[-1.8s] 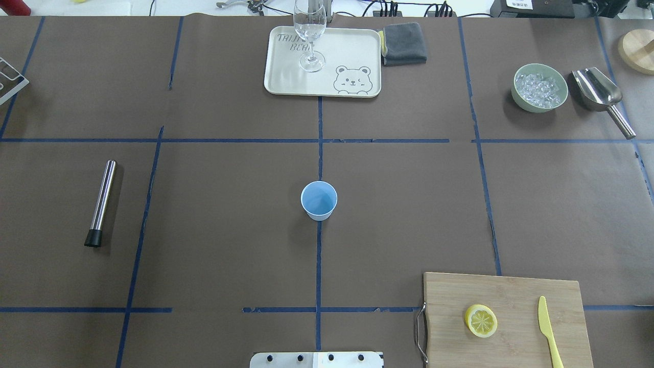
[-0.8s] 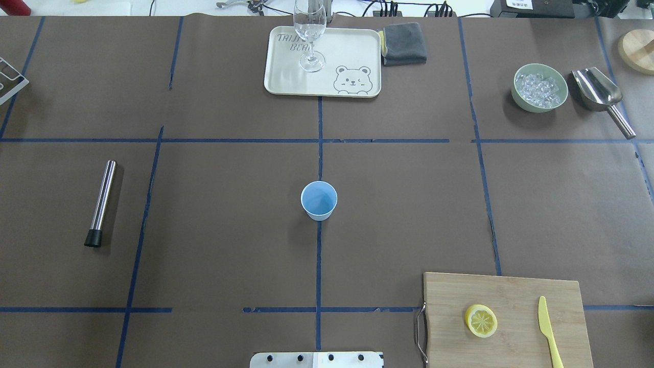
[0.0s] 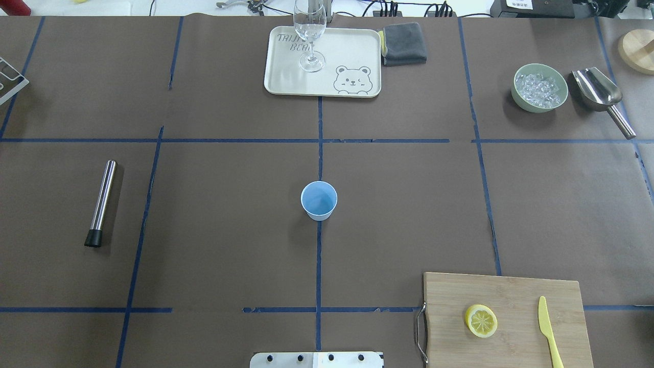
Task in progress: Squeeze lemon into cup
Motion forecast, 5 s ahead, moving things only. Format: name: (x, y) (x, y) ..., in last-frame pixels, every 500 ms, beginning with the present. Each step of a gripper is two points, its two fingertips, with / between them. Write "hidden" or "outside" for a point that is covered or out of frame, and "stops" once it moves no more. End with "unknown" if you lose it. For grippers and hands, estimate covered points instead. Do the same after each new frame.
robot's right gripper: outside (634, 202)/outside (544, 241)/(586, 235) (483, 284)/(525, 281) (453, 306)/(495, 303) (452, 312)/(494, 309) (456, 315)/(497, 311) (456, 319)/(498, 315) (458, 322)/(497, 318) (463, 321)/(495, 318) (464, 319)/(485, 317)

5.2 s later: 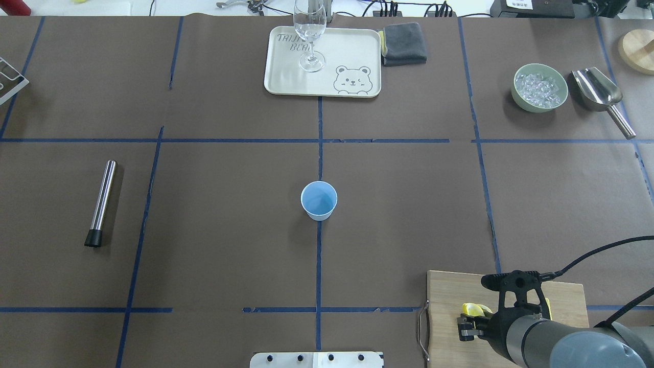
lemon slice: (476, 318) (454, 307) (391, 266) (335, 212) (318, 191) (319, 191) (318, 192) (319, 204) stops
robot's right gripper: (463, 319)/(482, 317) (446, 308)/(467, 307) (386, 267)/(404, 269) (327, 203)/(345, 206) (310, 183)/(326, 186) (312, 184)/(327, 187) (310, 185)/(327, 188) (298, 181)/(337, 189) (299, 178)/(343, 185) (376, 151)/(422, 150) (530, 139)/(572, 124)

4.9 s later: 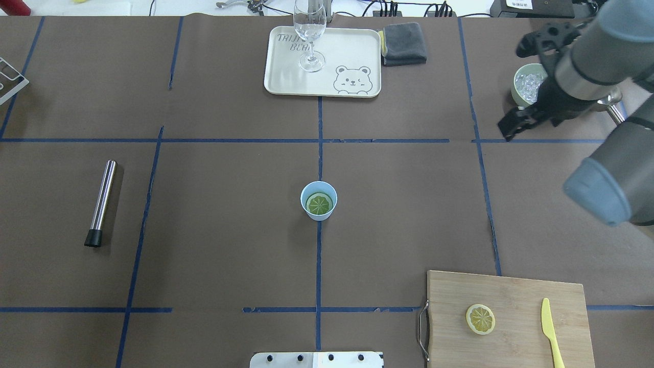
robot's left gripper: outside outside outside outside (8, 162)/(47, 169) (78, 159)/(115, 165) (93, 150)/(131, 156) (113, 134)/(149, 138) (114, 119)/(147, 126) (101, 124)/(136, 131) (78, 155)/(113, 159)
robot's right gripper: (506, 139)/(549, 125) outside outside outside outside outside outside outside outside outside outside

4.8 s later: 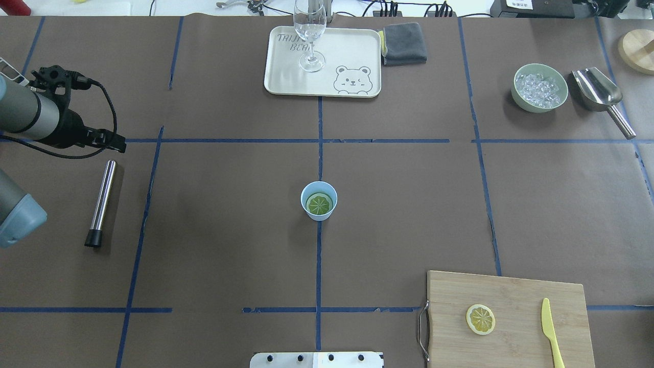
steel muddler with black tip: (101, 203) (101, 203) (101, 203) (101, 203) (118, 185) (144, 155) (173, 123) (232, 95) (283, 115) (306, 137) (311, 153)
robot's left gripper: (87, 143)/(124, 149) (75, 163)/(107, 165) (85, 168)/(114, 170) (100, 175)/(126, 177) (109, 176)/(122, 177) (125, 157)/(136, 160) (179, 88)/(191, 92) (233, 53)/(244, 58) (294, 77)/(304, 87) (315, 104)/(323, 116) (322, 132)/(330, 144)

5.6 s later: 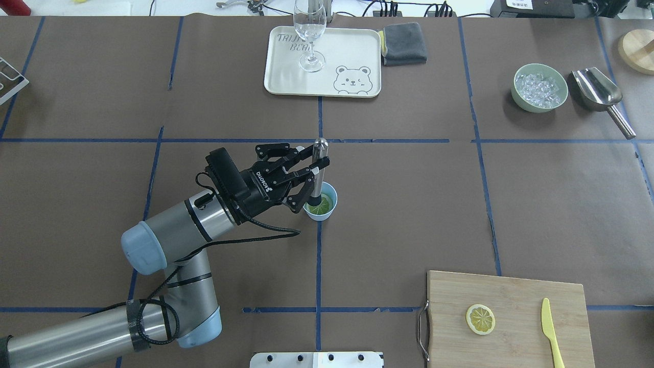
steel muddler with black tip: (318, 173) (316, 183) (326, 170) (323, 144) (293, 142) (220, 150) (160, 170) (122, 193) (98, 206) stops
robot's left gripper: (321, 148)/(329, 159) (320, 160)/(328, 170) (332, 144)/(340, 156) (334, 113)/(344, 125) (306, 111)/(316, 120) (233, 115)/(243, 122) (167, 138)/(179, 142) (114, 165)/(127, 167) (102, 175)/(115, 177) (91, 167)/(128, 174) (23, 96)/(67, 114)

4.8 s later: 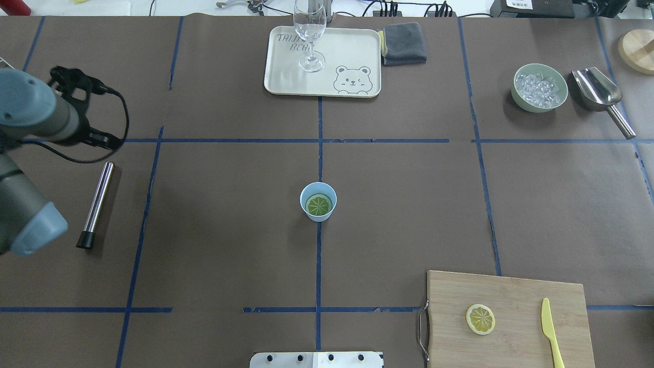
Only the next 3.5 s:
robot's left gripper: (68, 133)/(110, 146) outside outside outside outside outside stops

